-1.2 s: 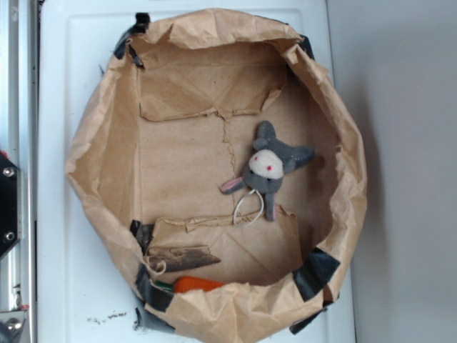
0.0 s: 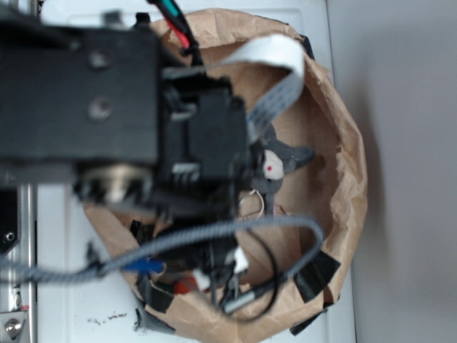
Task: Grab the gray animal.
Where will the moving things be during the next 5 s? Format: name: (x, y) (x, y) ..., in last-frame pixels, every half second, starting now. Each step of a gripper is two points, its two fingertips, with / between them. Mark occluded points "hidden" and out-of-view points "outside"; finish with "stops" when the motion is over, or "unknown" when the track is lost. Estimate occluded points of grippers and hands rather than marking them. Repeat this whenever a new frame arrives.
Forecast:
black robot gripper: (204, 118)/(204, 193) (209, 124)/(209, 199) (223, 130)/(223, 200) (261, 136)/(261, 198) (286, 139)/(281, 198) (276, 146)/(262, 200) (258, 144)/(246, 198) (237, 136)/(233, 193) (250, 136)/(243, 193) (251, 142)/(246, 189) (252, 149)/(249, 185)

